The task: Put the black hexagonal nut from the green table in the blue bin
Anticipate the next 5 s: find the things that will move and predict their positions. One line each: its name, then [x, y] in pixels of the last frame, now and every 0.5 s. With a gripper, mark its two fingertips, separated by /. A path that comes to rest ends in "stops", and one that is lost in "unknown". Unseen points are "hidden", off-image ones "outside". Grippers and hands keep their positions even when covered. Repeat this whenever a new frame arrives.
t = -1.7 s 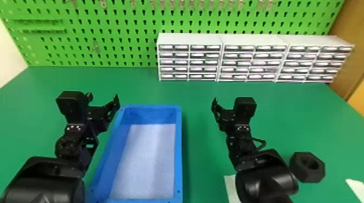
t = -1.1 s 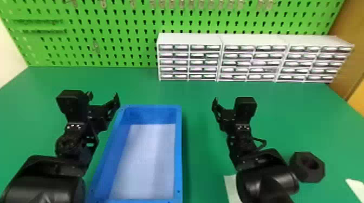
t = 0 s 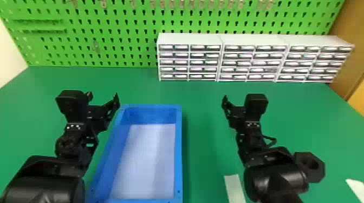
robot's right gripper: [228, 95]/[248, 96] [256, 92]/[277, 94] [280, 95]/[302, 97] [292, 103]/[315, 103] [304, 118]/[326, 117] [309, 127]/[331, 125] [310, 138]/[330, 134] [316, 150]/[335, 144] [308, 155]/[326, 148] [307, 160]/[324, 153] [306, 164]/[322, 157]

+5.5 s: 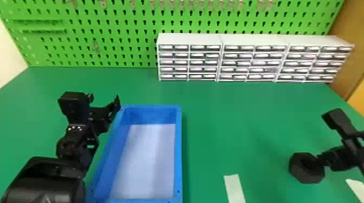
black hexagonal nut: [307, 168] [305, 166] [307, 159] [303, 146] [288, 126] [272, 107] [250, 97] [223, 93] [192, 94] [166, 102] [151, 115]
robot's right gripper: [306, 164]/[318, 159] [307, 163]/[311, 162] [307, 162]/[311, 161] [315, 141]/[319, 139] [299, 119]/[304, 117] [275, 102]/[280, 100] [255, 93]/[259, 91] [227, 89]/[230, 86] [196, 85]/[200, 83] [164, 95]/[167, 92] [150, 109]/[153, 105]

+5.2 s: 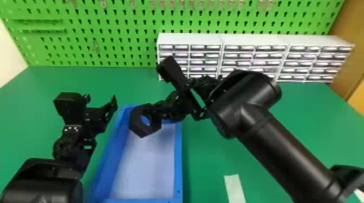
black hexagonal nut: [145, 121] [144, 129] [142, 138] [142, 142] stops
robot's left gripper: [90, 94]/[113, 95] [90, 94]/[114, 95] [90, 93]/[113, 94] [90, 93]/[113, 94] [90, 93]/[113, 95] [90, 93]/[113, 94] [90, 93]/[113, 94] [90, 93]/[114, 94] [88, 91]/[111, 92] [86, 90]/[110, 90] [85, 87]/[109, 88]
robot's right gripper: [147, 114]/[150, 110] [144, 126]/[147, 122] [143, 133]/[145, 129] [143, 135]/[147, 129] [144, 138]/[155, 119] [145, 134]/[156, 115] [152, 113]/[166, 97] [170, 87]/[186, 75] [197, 75]/[216, 68] [220, 73]/[241, 70] [237, 78]/[260, 77]

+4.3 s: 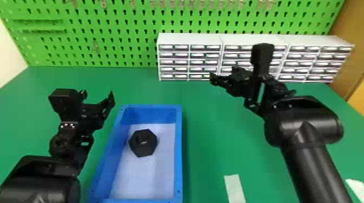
robot's right gripper: [211, 73]/[231, 68] [231, 76]/[253, 74] [245, 80]/[269, 81] [251, 88]/[275, 89] [251, 93]/[275, 94] [251, 93]/[276, 94] [250, 92]/[275, 93] stops

